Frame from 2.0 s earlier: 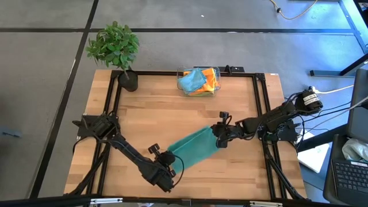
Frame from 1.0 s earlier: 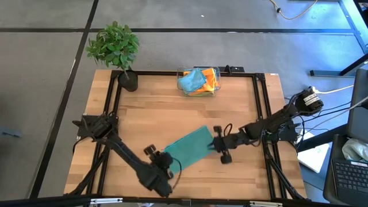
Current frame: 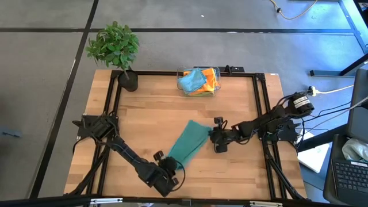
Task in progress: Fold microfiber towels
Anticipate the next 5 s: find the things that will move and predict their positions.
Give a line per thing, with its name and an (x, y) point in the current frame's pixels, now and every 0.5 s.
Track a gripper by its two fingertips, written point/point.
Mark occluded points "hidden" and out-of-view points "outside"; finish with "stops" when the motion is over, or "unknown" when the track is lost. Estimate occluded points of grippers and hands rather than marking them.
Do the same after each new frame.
teal microfiber towel: (189, 145) (193, 148) (192, 148) (192, 148) (193, 147) (193, 146) (194, 145) (195, 148) stops
robot's left gripper: (173, 164)/(175, 168) (181, 166)/(183, 171) (176, 163)/(177, 168) (175, 164)/(176, 169) (176, 161)/(177, 166) (178, 159)/(179, 164) (183, 166)/(183, 171) (187, 176)/(186, 183) (184, 172)/(184, 182) (186, 166)/(186, 176) (189, 168)/(190, 178)
robot's right gripper: (210, 135)/(209, 133) (214, 156)/(213, 154) (204, 179)/(202, 177) (197, 177)/(193, 172) (196, 172)/(194, 170) (197, 173)/(197, 173) (201, 173)/(201, 172) (200, 173)/(200, 173) (199, 170)/(199, 170) (200, 167)/(200, 166) (198, 163)/(198, 163)

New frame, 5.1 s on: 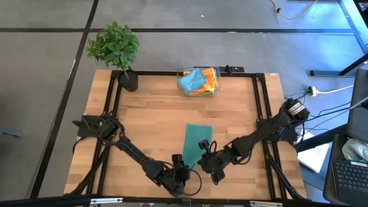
robot's left gripper: (189, 167)/(189, 177) (188, 167)/(189, 173) (190, 178)/(190, 178) (193, 164)/(193, 164) (192, 146)/(192, 146) (188, 144)/(188, 144) (183, 137)/(184, 140) (180, 135)/(180, 138) (168, 138)/(169, 140) stops
robot's right gripper: (198, 163)/(198, 163) (201, 163)/(201, 163) (211, 177)/(211, 176) (213, 155)/(213, 155) (212, 138)/(212, 138) (208, 135)/(208, 134) (206, 134)/(205, 131) (199, 140)/(197, 134) (198, 137)/(196, 127) (198, 143)/(197, 134) (200, 146)/(199, 146)

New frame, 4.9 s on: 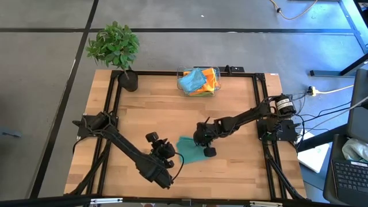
teal microfiber towel: (193, 149) (188, 116) (190, 83) (198, 75) (199, 74) (200, 73) (201, 74) (201, 74) (202, 74) (201, 74) (198, 75)
robot's right gripper: (200, 147)/(199, 146) (194, 117)/(194, 116) (195, 75)/(195, 74) (206, 73)/(206, 72) (206, 70)/(208, 66) (207, 68)/(210, 62) (213, 68)/(216, 62) (217, 65)/(221, 59) (212, 76)/(215, 71) (207, 83)/(210, 77) (199, 71)/(203, 65)

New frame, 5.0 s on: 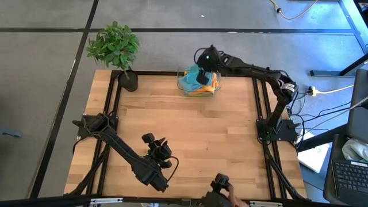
teal microfiber towel: (198, 75) (198, 75) (197, 74) (197, 73) (198, 73) (198, 73) (198, 72) (198, 72) (198, 72) (206, 72) (205, 74)
robot's right gripper: (199, 71)/(203, 65) (203, 70)/(207, 64) (194, 66)/(197, 61) (204, 68)/(207, 64) (211, 67)/(214, 62) (209, 72)/(213, 69) (208, 74)/(213, 70) (207, 72)/(211, 69) (207, 72)/(209, 71) (216, 73)/(217, 72) (216, 80)/(218, 78)

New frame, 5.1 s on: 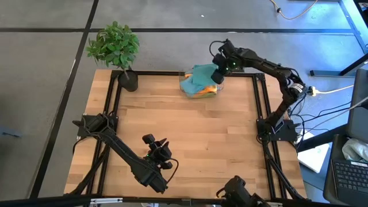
teal microfiber towel: (205, 75) (204, 75) (203, 75) (205, 76) (206, 79) (206, 82) stops
robot's left gripper: (166, 139)/(168, 141) (166, 139)/(168, 141) (166, 140)/(168, 142) (164, 139)/(166, 141) (165, 139)/(166, 141) (165, 139)/(166, 142) (168, 140)/(169, 143) (165, 122)/(165, 122) (161, 121)/(161, 121) (145, 117)/(145, 117) (143, 119)/(143, 119)
robot's right gripper: (214, 77)/(216, 74) (213, 75)/(215, 70) (202, 85)/(203, 80) (200, 84)/(201, 80) (200, 91)/(200, 91) (202, 91)/(202, 90) (202, 105)/(202, 101) (213, 111)/(213, 110) (221, 119)/(221, 118) (224, 124)/(224, 124) (225, 128)/(225, 127)

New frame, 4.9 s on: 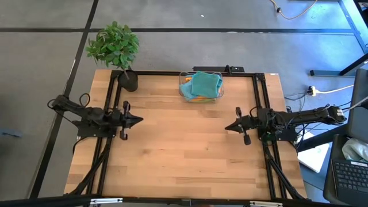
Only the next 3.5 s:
robot's left gripper: (144, 119)/(144, 119) (145, 113)/(145, 113) (146, 107)/(146, 107) stops
robot's right gripper: (225, 129)/(225, 129) (226, 127)/(226, 127) (225, 120)/(225, 120) (224, 118)/(224, 118) (225, 118)/(225, 118) (229, 116)/(229, 115) stops

